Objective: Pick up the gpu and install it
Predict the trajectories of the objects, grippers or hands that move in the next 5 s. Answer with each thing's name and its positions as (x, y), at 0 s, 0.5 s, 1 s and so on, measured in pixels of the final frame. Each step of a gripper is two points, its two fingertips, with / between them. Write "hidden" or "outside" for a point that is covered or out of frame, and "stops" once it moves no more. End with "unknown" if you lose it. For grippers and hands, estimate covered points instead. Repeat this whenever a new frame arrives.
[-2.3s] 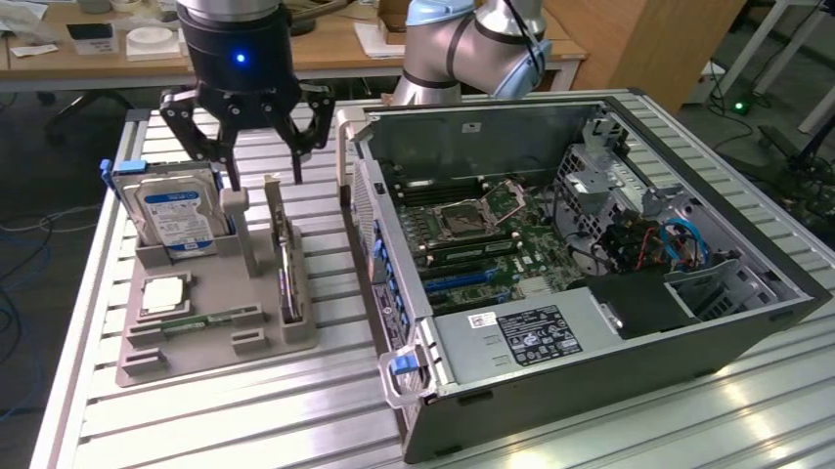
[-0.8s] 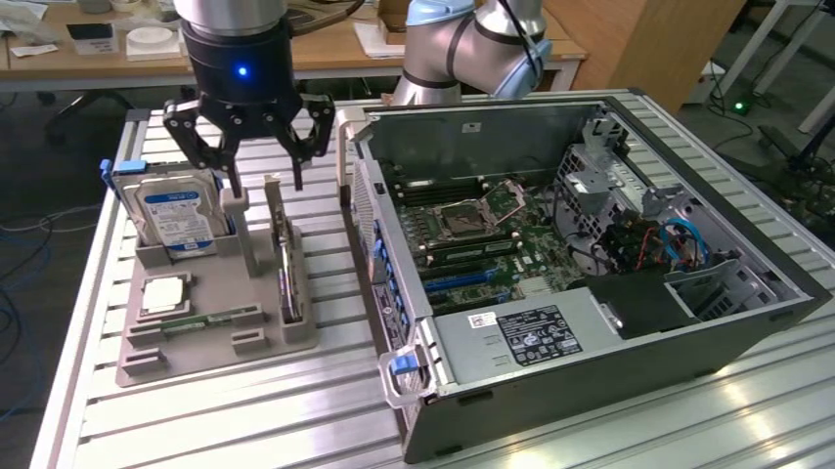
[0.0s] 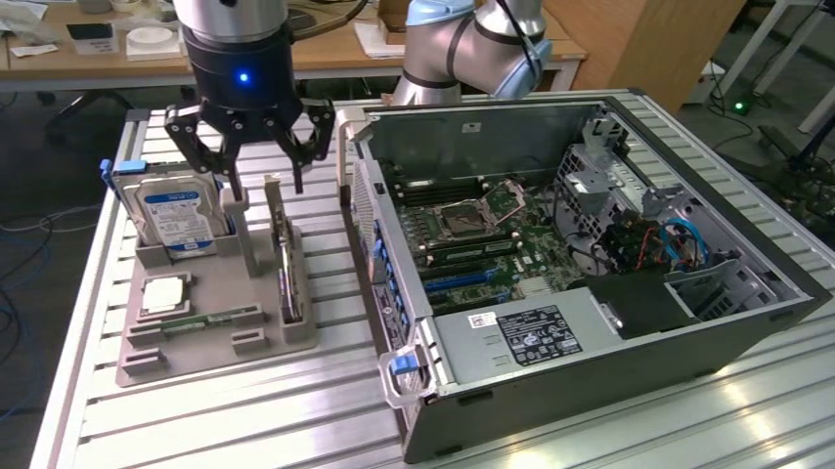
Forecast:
gripper: (296, 190)/(241, 196) (296, 192)/(241, 198) (297, 194)/(242, 200) (297, 196)/(242, 202) (297, 198)/(243, 204) (297, 200)/(243, 206) (297, 202)/(244, 209) (298, 204)/(244, 211) stops

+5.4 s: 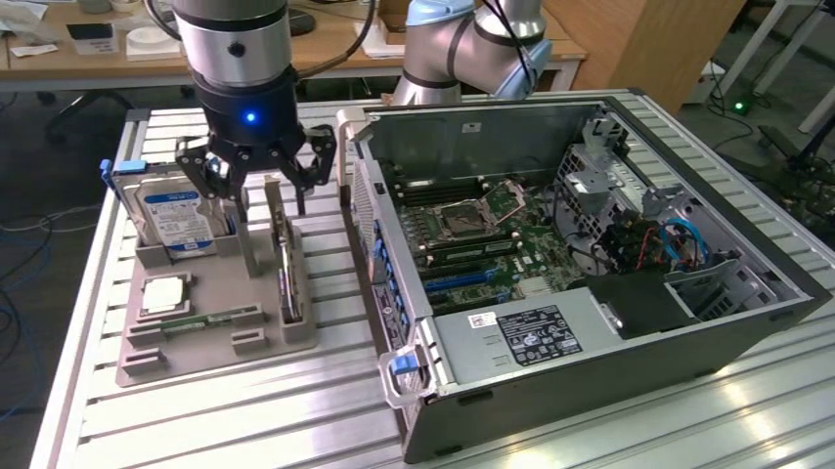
gripper: (299, 211)/(246, 218) (299, 213)/(247, 219) (299, 215)/(247, 221) (299, 216)/(247, 223) (299, 219)/(248, 225) (300, 221)/(249, 228) (300, 226)/(249, 233) (301, 229)/(250, 236) (301, 232)/(250, 239) stops

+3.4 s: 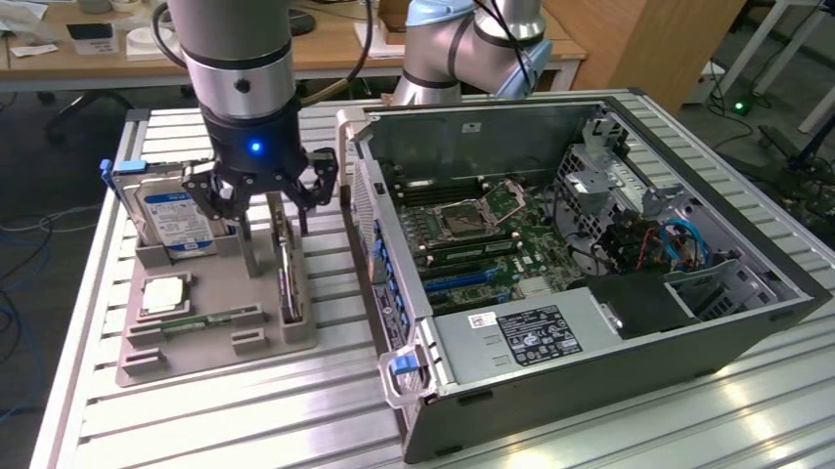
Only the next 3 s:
gripper: (301, 229)/(250, 236) (301, 232)/(250, 239) (302, 234)/(251, 241) (302, 237)/(251, 245) (302, 240)/(252, 247) stops

